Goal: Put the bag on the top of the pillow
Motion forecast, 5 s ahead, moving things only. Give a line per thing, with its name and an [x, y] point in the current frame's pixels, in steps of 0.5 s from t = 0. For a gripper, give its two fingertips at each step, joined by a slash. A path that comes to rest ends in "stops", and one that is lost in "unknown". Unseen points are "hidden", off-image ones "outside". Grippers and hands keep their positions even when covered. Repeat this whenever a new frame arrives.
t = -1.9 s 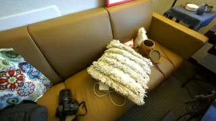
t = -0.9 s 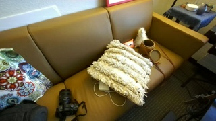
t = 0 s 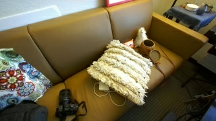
gripper: outside/[213, 49] outside/[213, 49] outside/[213, 49] outside/[213, 49] outside/[213, 49] outside/[213, 50] [212, 28]/[196, 45] [198, 32]/[183, 42] [187, 42]/[174, 49] [178, 50]/[165, 55] [173, 45]/[160, 50]

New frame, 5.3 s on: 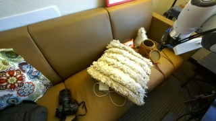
gripper: [172, 45]/[160, 50] [162, 44]/[150, 48] [166, 31]/[154, 33] [172, 32]/[161, 33] [170, 39]/[159, 39] [164, 41]/[154, 41] [159, 48]/[150, 48] [160, 48]/[151, 48] [164, 46]/[154, 45] [162, 43]/[152, 43] [161, 41]/[152, 41]

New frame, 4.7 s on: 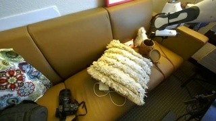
gripper: [161, 41]/[152, 41] [162, 42]/[152, 42] [163, 44]/[153, 44] [163, 42]/[154, 42] [163, 41]/[153, 41] [162, 45]/[152, 44] [161, 47]/[152, 47] [158, 47]/[154, 47] [157, 47]/[157, 47] [159, 48]/[156, 48] [162, 48]/[154, 47]

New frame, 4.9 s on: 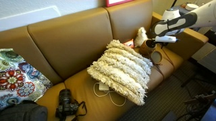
brown woven bag with lid and strap: [151, 50] [152, 51] [153, 52] [150, 47] [144, 34] [136, 34] [130, 36] [125, 41] [127, 48] [131, 54] [131, 58]
gripper: [161, 48]/[154, 47] [163, 50]/[154, 50] [161, 51]/[157, 51] [158, 46]/[157, 46] [153, 31]/[152, 31] [143, 30]/[143, 30] [138, 30]/[137, 31] [131, 32]/[130, 33] [133, 39]/[132, 40] [136, 41]/[136, 43] [140, 36]/[136, 43]

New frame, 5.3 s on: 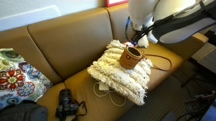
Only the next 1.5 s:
gripper: [142, 32]/[136, 42] [138, 27]/[128, 36] [136, 23]/[124, 30] [136, 23]/[124, 30]

